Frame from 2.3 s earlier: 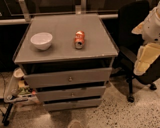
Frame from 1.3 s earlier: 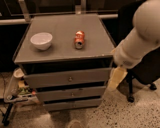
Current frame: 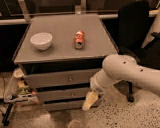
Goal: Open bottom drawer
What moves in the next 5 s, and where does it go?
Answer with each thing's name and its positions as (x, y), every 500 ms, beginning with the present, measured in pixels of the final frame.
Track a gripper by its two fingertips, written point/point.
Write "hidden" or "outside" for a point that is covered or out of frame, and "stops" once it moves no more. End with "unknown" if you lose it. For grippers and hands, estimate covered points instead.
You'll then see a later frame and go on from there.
robot gripper with yellow fingers: (85, 109)/(91, 80) (76, 114)/(84, 89) (72, 116)/(81, 93) (72, 121)/(81, 101) (73, 125)/(81, 107) (72, 127)/(81, 108) (72, 126)/(81, 108) (77, 120)/(85, 106) (80, 116)/(87, 104) (81, 114)/(88, 103) (80, 114)/(87, 103)

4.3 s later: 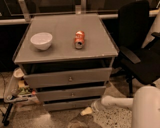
gray wooden drawer: (73, 104) (73, 104) (73, 104) (73, 104) (73, 104) (73, 105) (73, 105) (73, 106) (73, 106) (73, 107) (73, 108)
robot gripper with yellow fingers: (82, 114)/(88, 103) (81, 114)/(87, 103) (80, 112)/(87, 102) (80, 110)/(86, 101) (80, 107)/(86, 101) (80, 108)/(86, 101) (80, 109)/(86, 102) (80, 110)/(86, 103) (81, 112)/(87, 105) (82, 114)/(87, 106) (83, 116)/(89, 108)

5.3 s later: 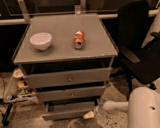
robot gripper with yellow fingers: (84, 118)/(90, 109) (86, 125)/(92, 115) (85, 124)/(91, 113) (82, 118)/(88, 108) (79, 114)/(85, 105) (78, 114)/(84, 106) (78, 117)/(83, 110) (78, 118)/(83, 111) (78, 119)/(83, 112) (79, 120)/(84, 113) (79, 121)/(84, 114)

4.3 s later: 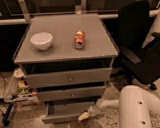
gray wooden drawer: (74, 111) (74, 111) (74, 112) (74, 112) (74, 113) (74, 114) (74, 115) (74, 116) (74, 116) (74, 117) (74, 118)
robot gripper with yellow fingers: (79, 120)/(84, 112) (79, 120)/(84, 113) (79, 121)/(84, 114) (80, 122)/(85, 115) (80, 124)/(85, 117) (84, 126)/(89, 118) (86, 127)/(90, 119) (87, 127)/(91, 121) (86, 127)/(90, 122) (88, 127)/(92, 123) (90, 127)/(93, 125)

